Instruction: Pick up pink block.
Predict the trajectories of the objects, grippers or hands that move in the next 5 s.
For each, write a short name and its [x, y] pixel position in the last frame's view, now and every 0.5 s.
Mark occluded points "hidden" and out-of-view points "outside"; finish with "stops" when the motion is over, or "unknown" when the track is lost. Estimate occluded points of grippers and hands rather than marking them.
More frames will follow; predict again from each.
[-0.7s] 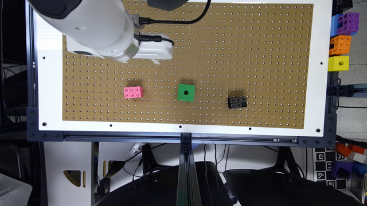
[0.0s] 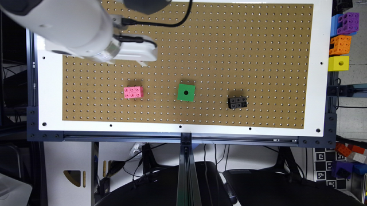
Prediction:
gripper: [125, 61] [111, 82] [116, 84] [122, 85] [125, 88] [132, 94] [135, 95] [135, 95] [135, 95] [130, 95] [125, 95]

